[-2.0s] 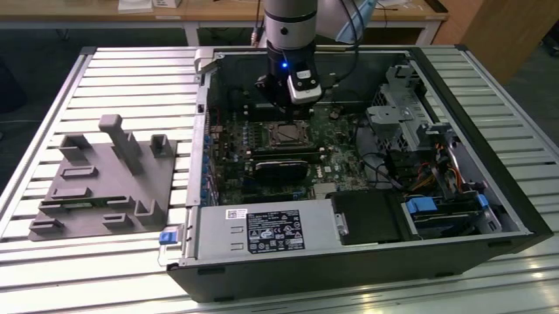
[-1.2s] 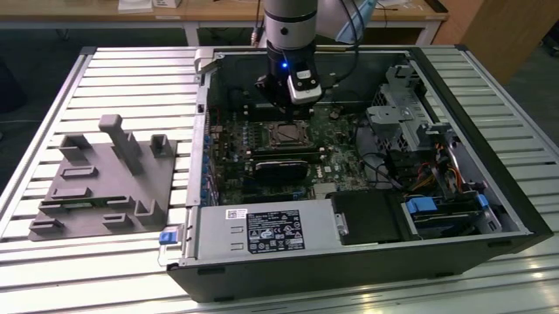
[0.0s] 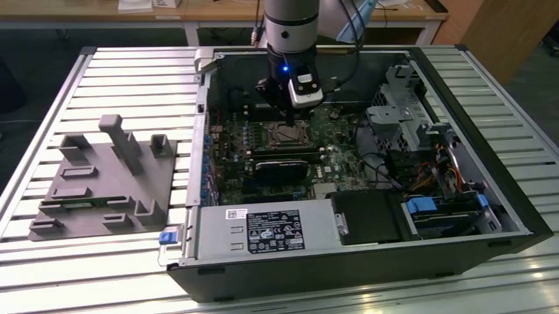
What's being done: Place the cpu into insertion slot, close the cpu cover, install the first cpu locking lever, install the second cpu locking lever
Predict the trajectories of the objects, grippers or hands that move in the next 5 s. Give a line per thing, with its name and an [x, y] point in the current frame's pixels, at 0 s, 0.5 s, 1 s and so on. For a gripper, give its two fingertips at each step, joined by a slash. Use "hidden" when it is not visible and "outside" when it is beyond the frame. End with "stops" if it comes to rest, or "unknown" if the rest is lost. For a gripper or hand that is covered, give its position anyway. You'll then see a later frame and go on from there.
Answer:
gripper: [291, 128]/[291, 128] [291, 129]/[291, 129] [292, 132]/[291, 132] [292, 134]/[292, 134] [293, 137]/[292, 137] [293, 140]/[293, 140] [292, 141]/[291, 141] [290, 142]/[289, 142] [286, 144]/[285, 144] stops

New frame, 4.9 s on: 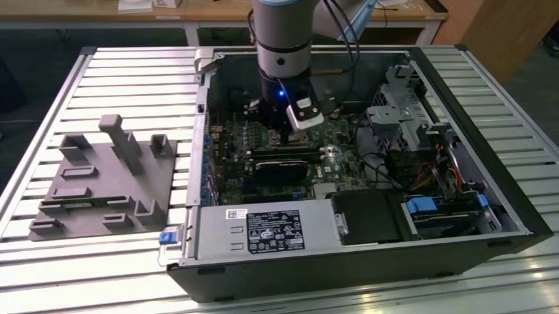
gripper: [285, 144]/[285, 144] [284, 146]/[284, 146] [283, 146]/[282, 146] [281, 147]/[281, 147] [279, 148]/[279, 148] [276, 149]/[276, 149] [273, 148]/[273, 148] stops

